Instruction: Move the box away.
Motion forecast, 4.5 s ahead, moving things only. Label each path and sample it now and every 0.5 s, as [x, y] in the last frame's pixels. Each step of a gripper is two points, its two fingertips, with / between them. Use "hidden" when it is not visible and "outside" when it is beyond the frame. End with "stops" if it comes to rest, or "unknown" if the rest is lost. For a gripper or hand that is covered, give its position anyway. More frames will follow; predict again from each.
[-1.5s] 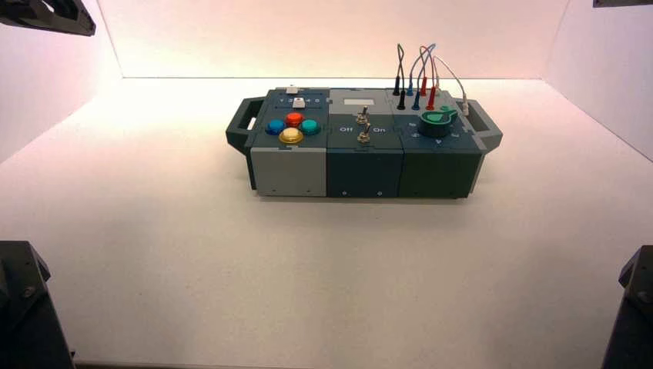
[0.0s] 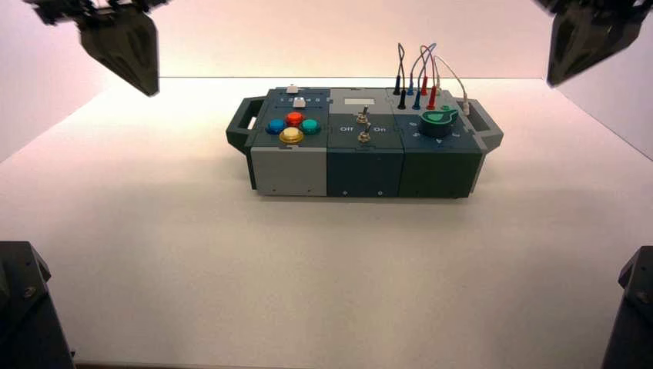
control box with buttons: [363, 141] [363, 141] [363, 141] [363, 141] [361, 133] [358, 124] [356, 116] stops
robot's left gripper: [142, 85]/[142, 85] [170, 118]/[170, 118] [214, 131]/[214, 131] [225, 136]/[225, 136] [247, 140]/[247, 140] [258, 117]/[258, 117] [260, 109]/[261, 109] [264, 71]/[264, 71] [234, 36]/[234, 36] [231, 30]/[231, 30]
robot's right gripper: [567, 71]/[567, 71] [530, 130]/[530, 130] [518, 139]/[518, 139] [504, 143]/[504, 143] [492, 143]/[493, 143] [471, 126]/[471, 126] [458, 115]/[458, 115] [456, 95]/[456, 95] [486, 63]/[487, 63] [485, 58]/[485, 58]

